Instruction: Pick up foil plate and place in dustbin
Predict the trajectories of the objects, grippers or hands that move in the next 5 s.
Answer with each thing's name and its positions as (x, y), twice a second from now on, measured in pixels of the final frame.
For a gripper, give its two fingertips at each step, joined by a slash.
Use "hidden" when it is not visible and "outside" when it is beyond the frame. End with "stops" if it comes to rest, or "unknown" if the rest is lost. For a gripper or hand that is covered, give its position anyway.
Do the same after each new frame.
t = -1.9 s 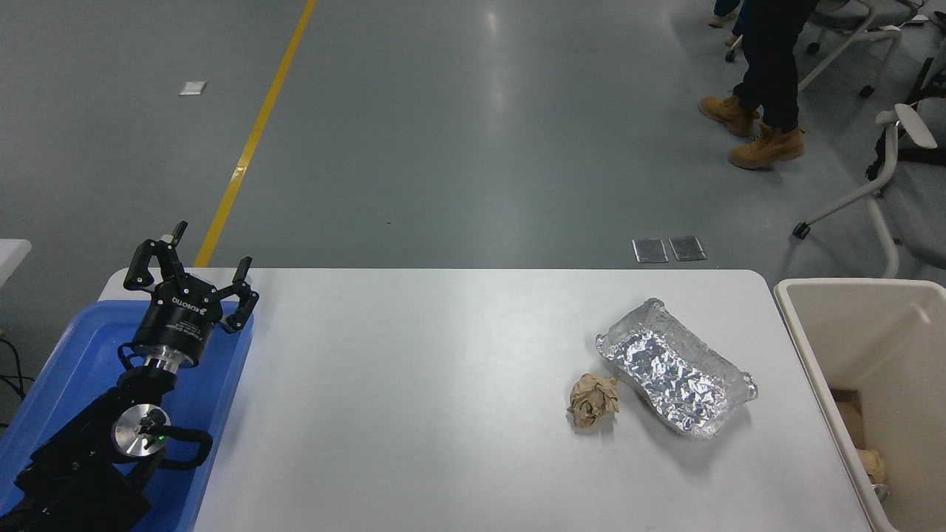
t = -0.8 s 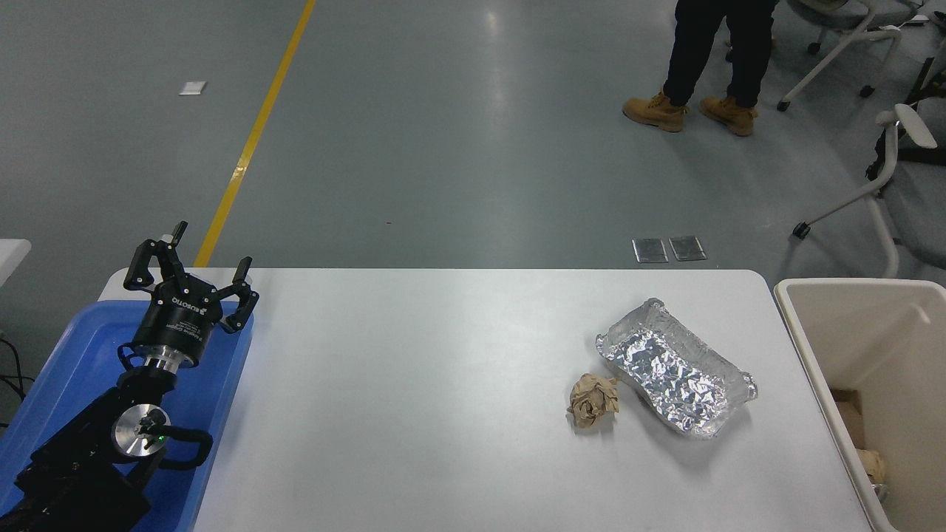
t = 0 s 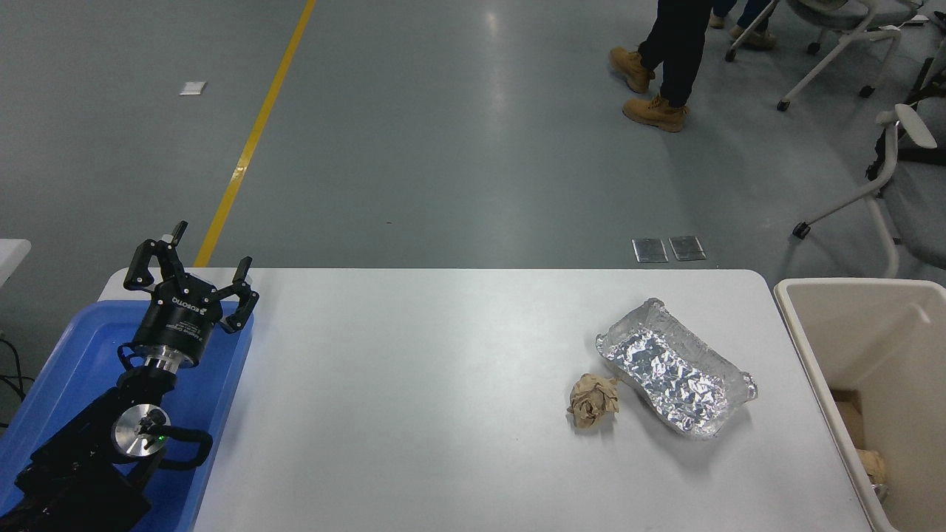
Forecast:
robot's right gripper: outside outside outside (933, 198)/outside (797, 234)/(863, 276) (738, 251)/(810, 294) (735, 266)/(808, 307) (750, 328)/(816, 370) (753, 375)/(808, 421) (733, 390)/(779, 438) (718, 401)/(745, 428)

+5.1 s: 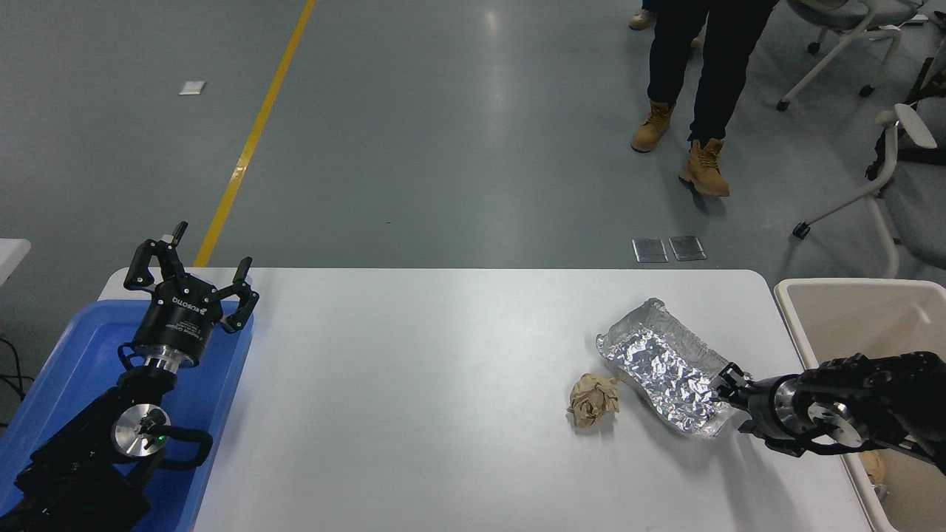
crinkled foil tray: (676, 369) (671, 372) (685, 353) (733, 270) (789, 168) (824, 146) (904, 147) (945, 206) (945, 323) (927, 398) (874, 468)
robot's right gripper: (721, 405)/(740, 424) (729, 415)/(729, 415) (744, 399)/(744, 399) (795, 318)/(795, 318) (863, 216)/(863, 216) (881, 200)/(881, 200) outside outside outside outside outside

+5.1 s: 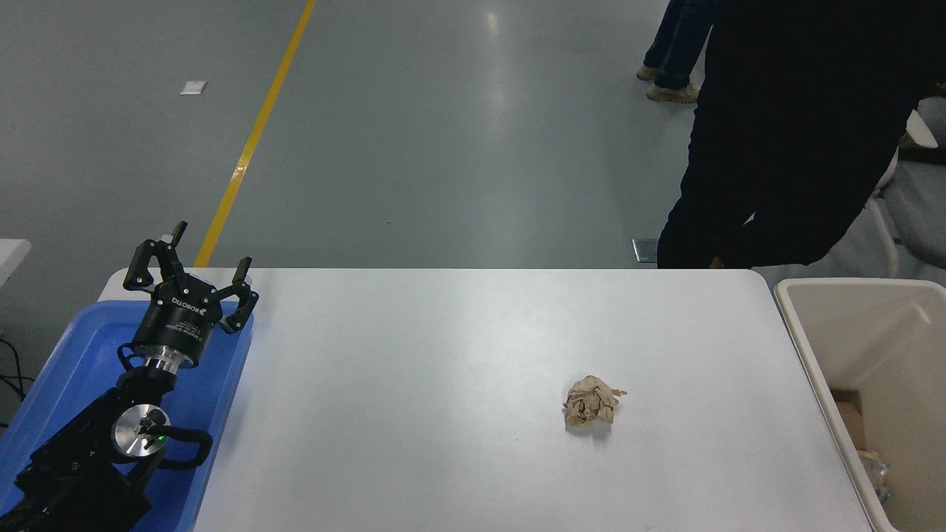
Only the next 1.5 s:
robot's right gripper: outside (915, 283)/outside (808, 236)/(867, 272) (752, 255)/(820, 288)

